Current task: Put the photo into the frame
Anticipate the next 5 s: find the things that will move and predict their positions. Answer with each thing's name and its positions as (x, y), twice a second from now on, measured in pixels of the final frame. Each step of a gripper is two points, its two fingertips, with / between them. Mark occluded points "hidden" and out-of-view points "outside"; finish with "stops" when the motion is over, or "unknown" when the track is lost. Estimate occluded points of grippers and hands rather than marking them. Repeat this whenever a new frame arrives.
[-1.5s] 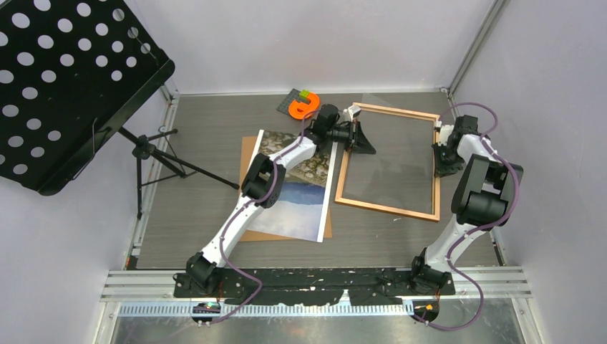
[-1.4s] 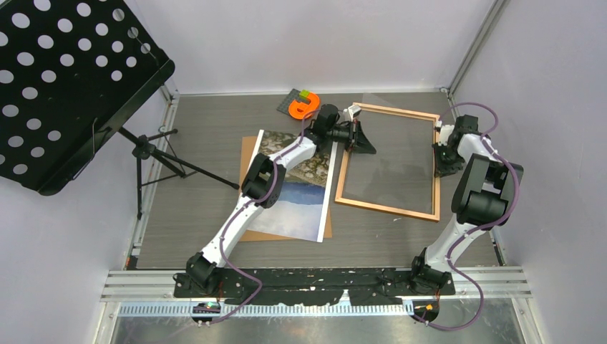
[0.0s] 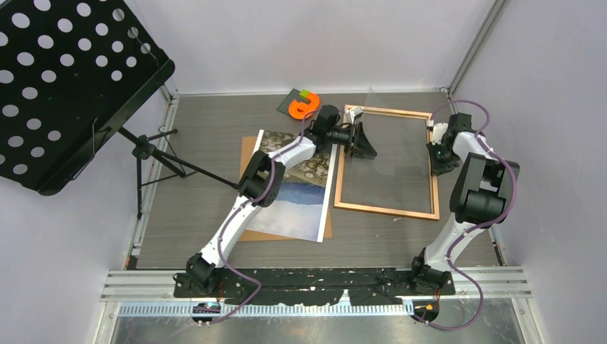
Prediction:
clear plastic sheet: (396, 152) (396, 152) (398, 150) (398, 149) (399, 149) (399, 147) (400, 146) (401, 144) (400, 143) stops
robot's left gripper: (376, 158)/(378, 155) (376, 160)/(378, 157) (378, 156)/(379, 154) (381, 156)/(381, 155) (381, 156)/(381, 155) (384, 150)/(384, 149) (385, 148)/(385, 146) (386, 146)/(386, 145) (384, 147)/(384, 146) (383, 142)/(383, 142) (383, 140)/(383, 140)
robot's right gripper: (431, 174)/(434, 174) (430, 174)/(433, 174) (430, 174)/(433, 173) (429, 174)/(432, 173) (429, 174)/(433, 173) (428, 173)/(432, 173) (427, 172)/(430, 172) (427, 172)/(430, 172) (426, 173)/(434, 173) (433, 173)/(442, 176) (445, 162)/(455, 166)

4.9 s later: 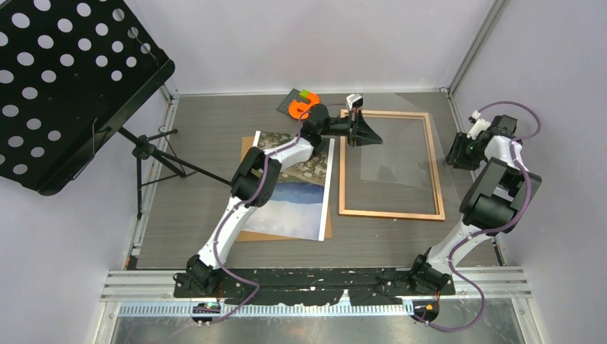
clear plastic sheet: (398, 140) (400, 143) (397, 155) (392, 161) (390, 160) (389, 158) stops
robot's left gripper: (383, 140)/(383, 140) (382, 147)/(382, 147) (374, 170)/(374, 170) (369, 171)/(369, 171) (366, 168)/(367, 168) (366, 167)/(366, 167) (363, 170)/(363, 170) (361, 167)/(361, 166) (359, 166)/(359, 165) (356, 166)/(356, 165) (360, 160)/(360, 160)
robot's right gripper: (444, 163)/(454, 166) (448, 164)/(459, 167) (455, 167)/(467, 170) (457, 167)/(468, 170) (450, 166)/(462, 168) (442, 163)/(452, 165) (429, 164)/(439, 166) stops

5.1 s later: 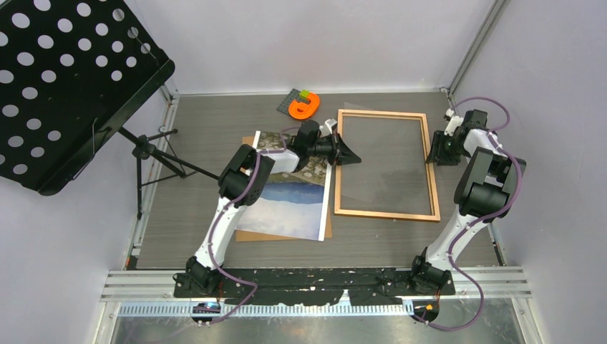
robot's right gripper: (427, 162)/(437, 164) (427, 164)/(437, 166) (427, 164)/(437, 166) (426, 165)/(438, 168) (425, 162)/(438, 167) (422, 163)/(434, 168) (421, 163)/(433, 168) (421, 167)/(433, 171) (423, 175)/(435, 178) stops

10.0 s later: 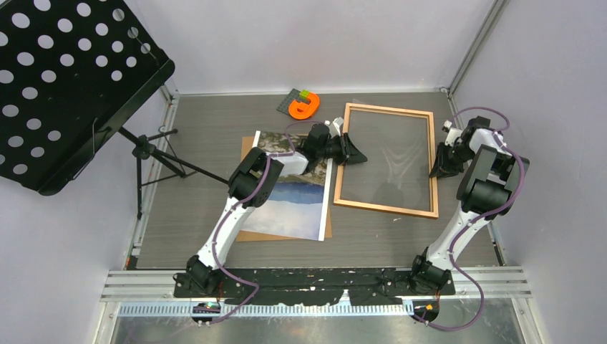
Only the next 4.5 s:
robot's right gripper: (430, 176)/(435, 177) (430, 176)/(434, 177) (430, 176)/(434, 177) (429, 176)/(435, 176) (424, 175)/(435, 176) (422, 171)/(438, 172) (422, 168)/(438, 170) (422, 166)/(439, 168) (421, 159)/(438, 160) (406, 146)/(422, 145)

